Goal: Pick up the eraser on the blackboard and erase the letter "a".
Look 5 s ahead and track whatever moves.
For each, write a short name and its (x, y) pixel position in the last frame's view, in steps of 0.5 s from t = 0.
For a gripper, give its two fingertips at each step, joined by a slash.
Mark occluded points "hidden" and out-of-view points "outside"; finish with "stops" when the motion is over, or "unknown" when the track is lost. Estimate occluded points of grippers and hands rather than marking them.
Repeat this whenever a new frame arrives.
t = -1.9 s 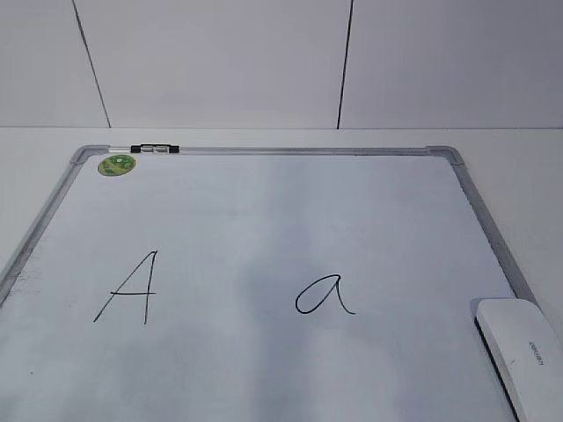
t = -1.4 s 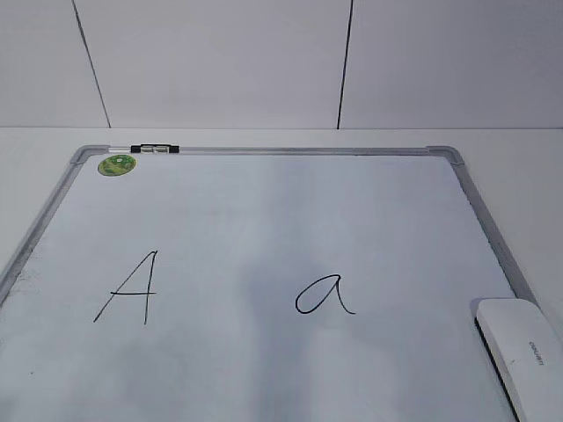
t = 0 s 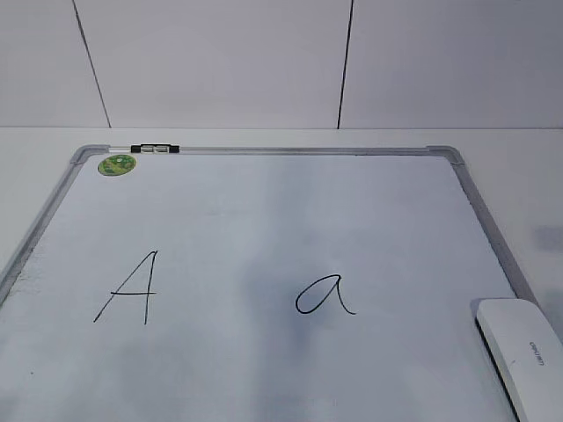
right gripper: outside outside outside outside outside outside outside (528, 361)/(561, 353) (516, 357)/(561, 349) (507, 366)/(561, 356) (500, 371)/(561, 361)

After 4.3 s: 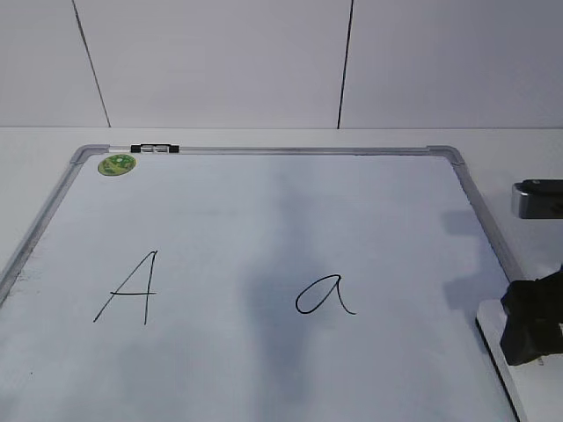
white eraser: (530, 365) (530, 365) (530, 365) (530, 365) (530, 365) (530, 365) (530, 365) (533, 364) (540, 363) (547, 359) (551, 344)
right gripper: (510, 363)/(561, 354) (503, 369)/(561, 359) (496, 374)/(561, 363) (496, 376)/(561, 365) (497, 376)/(561, 365) (497, 376)/(561, 365) (497, 376)/(561, 365) (502, 377)/(561, 364) (511, 377)/(561, 363) (517, 374)/(561, 359) (524, 357)/(561, 342)

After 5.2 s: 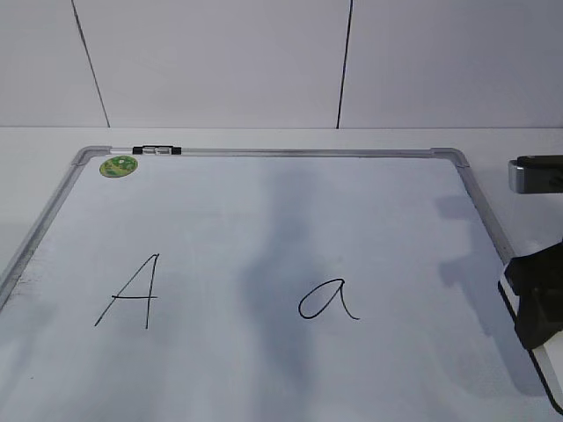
white eraser: (552, 337) (554, 338) (552, 331) (551, 329) (551, 328) (551, 328) (551, 328) (551, 328) (549, 322) (536, 287) (460, 269)
left gripper: outside outside (9, 219)/(2, 220) (13, 241)/(6, 242) (17, 263)/(10, 264) (19, 264)/(12, 265) (19, 264)/(12, 265) (20, 265)/(13, 266) stops
right gripper: (527, 347)/(561, 333) (529, 348)/(561, 334) (525, 341)/(561, 327) (524, 340)/(561, 326) (524, 339)/(561, 325) (523, 338)/(561, 324) (523, 338)/(561, 324) (523, 338)/(561, 324) (521, 333)/(561, 319) (508, 296)/(561, 282) (426, 275)/(491, 254)

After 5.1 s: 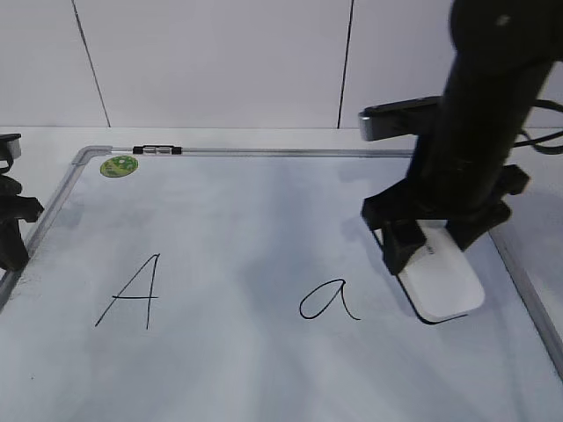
white eraser: (429, 267) (356, 293) (326, 321) (319, 329) (312, 336) (324, 329) (400, 259) (413, 218) (492, 217) (503, 259) (496, 252)
right gripper: (393, 273)/(460, 249) (325, 301)/(381, 274) (296, 331)/(347, 293) (288, 340)/(339, 299) (279, 348)/(331, 305) (290, 342)/(343, 300) (371, 266)/(426, 243) (383, 222)/(441, 203) (459, 218)/(523, 207) (468, 260)/(533, 251) (463, 254)/(527, 247)

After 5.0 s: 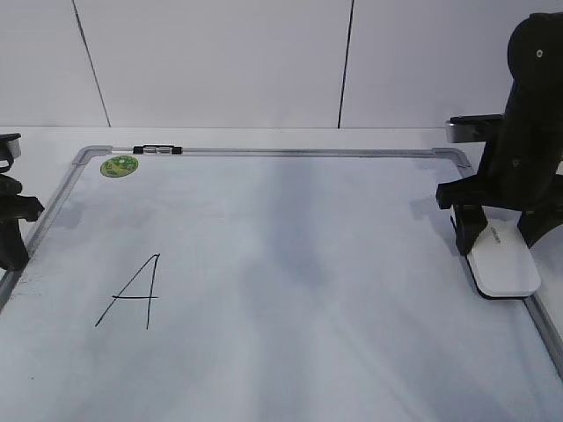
left gripper: (21, 268)/(13, 270) (21, 268)/(13, 270) (22, 268)/(14, 270) (22, 268)/(14, 270) (26, 232)/(0, 228) outside outside outside outside outside outside
right gripper: (463, 254)/(527, 247) (462, 252)/(525, 245) (455, 244)/(515, 240) (460, 185)/(523, 180) (467, 151)/(534, 147) (504, 133)/(559, 130) (538, 171)/(561, 169) outside outside outside outside

